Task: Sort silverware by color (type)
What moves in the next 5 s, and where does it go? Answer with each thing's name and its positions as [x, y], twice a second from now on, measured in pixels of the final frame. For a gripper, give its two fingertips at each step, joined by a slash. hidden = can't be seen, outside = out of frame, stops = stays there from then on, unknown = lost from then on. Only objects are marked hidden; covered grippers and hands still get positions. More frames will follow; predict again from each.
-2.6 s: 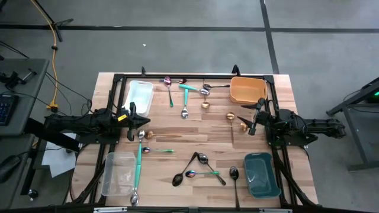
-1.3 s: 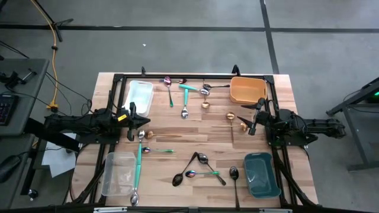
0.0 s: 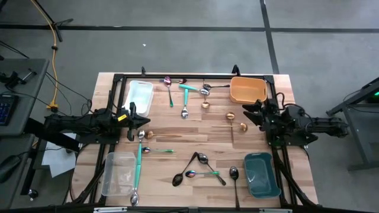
long gold spoon: [232, 127] [232, 127] [232, 127] [232, 127] [231, 126] [229, 123] hidden [214, 125] stops
robot's right gripper: [243, 112]/[241, 106] [226, 124]/[228, 115] [225, 129]/[226, 120] [226, 130]/[228, 121] [227, 129]/[227, 125] [227, 128]/[227, 127] [214, 125]/[214, 125] [209, 124]/[209, 124] [209, 125]/[209, 124] [209, 126]/[209, 125] [209, 128]/[209, 127]

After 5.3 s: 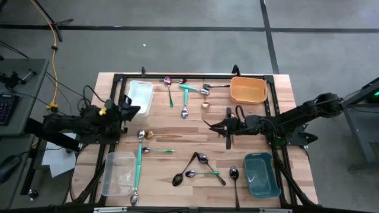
long gold spoon: [214, 128] [213, 125] [226, 102] [242, 81] [249, 87] [248, 90] [249, 93] [251, 97] stops
robot's left gripper: [142, 108]/[142, 108] [157, 111]/[157, 116] stops
robot's right gripper: [209, 127]/[209, 127] [208, 123]/[208, 122] [212, 92]/[212, 91] [242, 76]/[242, 76] [250, 88]/[250, 87] [248, 90]/[248, 90] [249, 95]/[251, 91] [240, 91]/[243, 87] [220, 101]/[221, 96] [213, 118]/[213, 113] [211, 121]/[210, 116]

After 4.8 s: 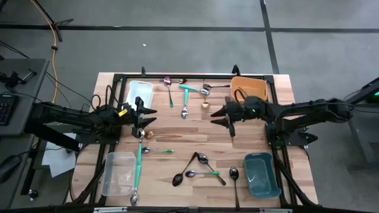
long gold spoon: [162, 135] [162, 135] [162, 135] [162, 135] [162, 135] [161, 134] [159, 125] [172, 119] [181, 116] stops
robot's left gripper: [157, 112]/[157, 118] [157, 111]/[157, 118] [165, 113]/[166, 118] [162, 128]/[163, 135] [157, 131]/[157, 137] [154, 132]/[155, 136] [160, 126]/[161, 126] [180, 116]/[180, 116] [181, 118]/[181, 118] [186, 118]/[186, 118] [187, 117]/[187, 118]
robot's right gripper: [211, 121]/[210, 116] [211, 122]/[210, 116] [211, 123]/[210, 118] [211, 124]/[210, 119] [211, 124]/[210, 119] [211, 124]/[210, 119] [211, 124]/[210, 119] [209, 123]/[208, 118] [195, 123]/[194, 118] [185, 119]/[186, 114] [186, 117]/[186, 112]

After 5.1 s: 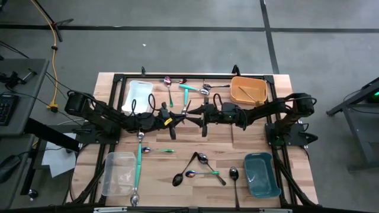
long gold spoon: [184, 114] [184, 115] [186, 116] [188, 117] [197, 114] [211, 104] [228, 92] [244, 81] [251, 88] [252, 88] [250, 91]
robot's left gripper: [186, 117]/[186, 117] [186, 117]/[186, 118] [189, 121]/[189, 121] [189, 120]/[189, 122] [181, 117]/[182, 120] [162, 114]/[163, 117] stops
robot's right gripper: [186, 116]/[187, 112] [187, 114]/[188, 109] [187, 115]/[188, 110] [188, 114]/[188, 113] [193, 114]/[193, 113] [206, 111]/[206, 110] [213, 95]/[214, 95] [242, 73]/[242, 73] [249, 85]/[249, 85] [249, 88]/[250, 86] [250, 91]/[253, 87]

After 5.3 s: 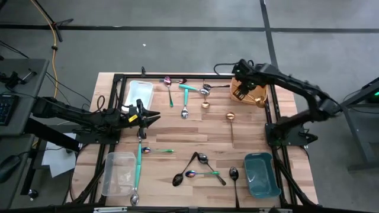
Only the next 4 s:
long gold spoon: [232, 128] [232, 128] [232, 128] [232, 128] [232, 128] [232, 128] [231, 128] [211, 124] [197, 122]
robot's right gripper: [241, 90]/[244, 86] [215, 108]/[216, 104] [215, 111]/[214, 106] [214, 110]/[214, 106] [229, 117]/[233, 115] [229, 122]/[233, 121] [229, 122]/[231, 122] [205, 119]/[206, 119] [193, 118]/[193, 118]

